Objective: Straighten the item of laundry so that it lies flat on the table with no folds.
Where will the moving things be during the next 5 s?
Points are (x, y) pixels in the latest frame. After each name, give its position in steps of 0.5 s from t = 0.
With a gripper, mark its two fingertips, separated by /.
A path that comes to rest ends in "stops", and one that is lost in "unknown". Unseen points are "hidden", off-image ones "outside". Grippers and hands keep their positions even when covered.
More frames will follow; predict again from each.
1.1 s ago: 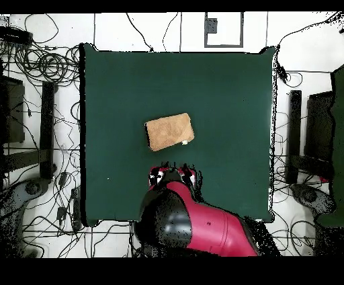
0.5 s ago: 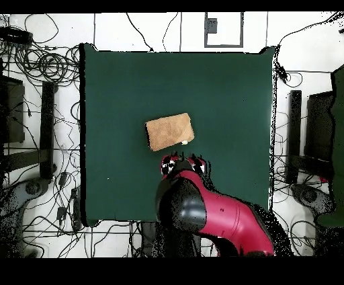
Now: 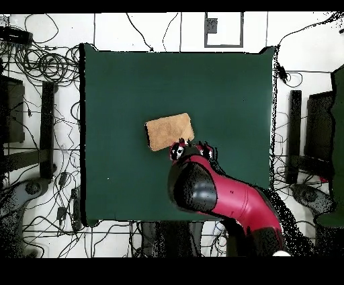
black two-finger gripper: (182, 140)/(198, 141) (190, 130)/(206, 132) (191, 131)/(206, 132) (183, 126)/(197, 127) (172, 123)/(186, 123) (162, 123)/(176, 122) (160, 125)/(175, 123) (168, 124)/(182, 123) (174, 125)/(189, 124) (178, 124)/(193, 123) (180, 125)/(194, 125)

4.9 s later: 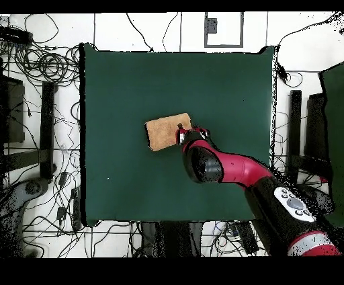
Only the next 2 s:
tan folded towel: (169, 132) (169, 131) (168, 131) (162, 132) (154, 136)
black two-finger gripper: (180, 125)/(194, 125) (179, 125)/(192, 125) (175, 122)/(188, 122) (167, 124)/(180, 123) (157, 129)/(171, 127)

